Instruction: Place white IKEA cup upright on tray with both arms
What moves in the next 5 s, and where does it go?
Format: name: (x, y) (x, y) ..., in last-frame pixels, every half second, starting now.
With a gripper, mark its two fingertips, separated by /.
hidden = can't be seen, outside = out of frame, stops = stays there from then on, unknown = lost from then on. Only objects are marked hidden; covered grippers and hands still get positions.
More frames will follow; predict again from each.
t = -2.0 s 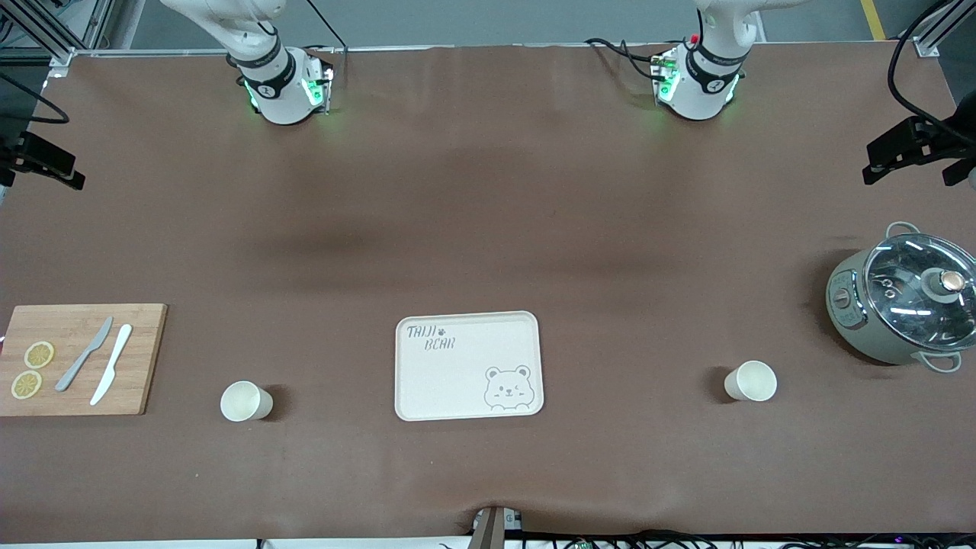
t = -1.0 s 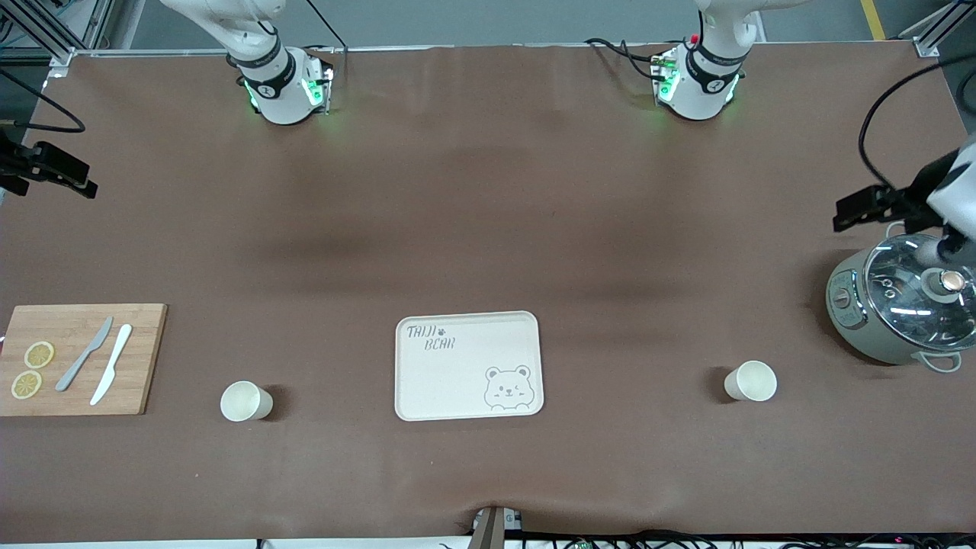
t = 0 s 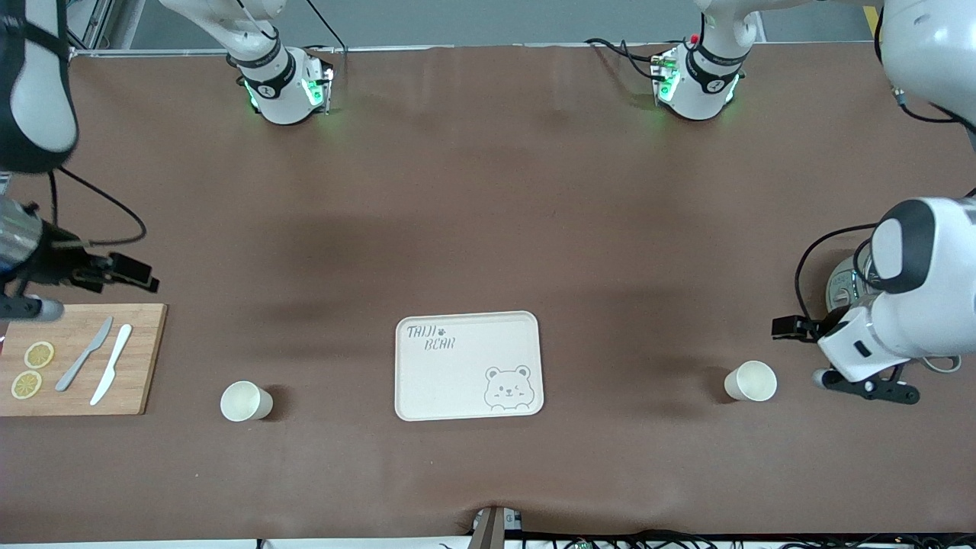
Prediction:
white cup: (246, 401) (246, 401) (246, 401) (246, 401) (246, 401) (246, 401) (246, 401) (247, 401) (250, 401) (252, 401) (289, 396)
white cup: (750, 381) (750, 381) (750, 381) (750, 381) (753, 380) (749, 379) (734, 382) (690, 373) (631, 358) (571, 343) (544, 339)
robot's left gripper: (777, 334)/(829, 344) (756, 362)/(803, 376) (752, 372)/(795, 388) (754, 377)/(793, 392) (767, 385)/(775, 388) (770, 388)/(772, 388) (758, 392)/(760, 393) (699, 381)/(701, 381) (646, 364)/(648, 364) (582, 342)/(583, 342) (546, 342)/(548, 341)
robot's right gripper: (103, 286)/(154, 286) (148, 335)/(193, 336) (178, 370)/(221, 370) (194, 399)/(235, 400) (200, 401)/(240, 402) (204, 401)/(244, 402) (208, 402)/(246, 402) (229, 403)/(237, 403) (232, 403)/(234, 403) (229, 401)/(230, 401) (282, 395)/(284, 395)

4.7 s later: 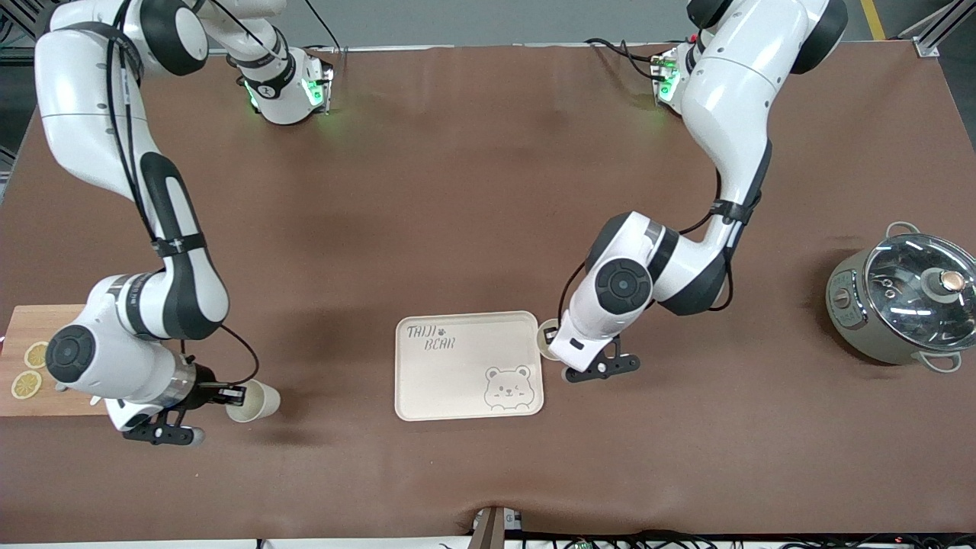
white cup: (253, 401) (306, 393) (358, 385) (404, 378) (416, 376) stops
white cup: (552, 339) (540, 339) (527, 340) (517, 340) stops
robot's left gripper: (568, 340)/(570, 339) (538, 340)/(539, 340) (529, 339)/(531, 339) (519, 342)/(542, 336) (524, 342)/(565, 331) (543, 334)/(587, 321) (631, 330)/(682, 317) (698, 307)/(754, 299) (765, 284)/(825, 282) (824, 257)/(888, 258) (852, 222)/(920, 222)
robot's right gripper: (240, 400)/(241, 401) (304, 390)/(306, 391) (368, 372)/(369, 372) (395, 370)/(397, 370) (405, 370)/(406, 371) (399, 368)/(414, 375) (374, 361)/(412, 379) (301, 279)/(350, 297) (174, 185)/(231, 196) (36, 160)/(99, 160) (22, 168)/(88, 170)

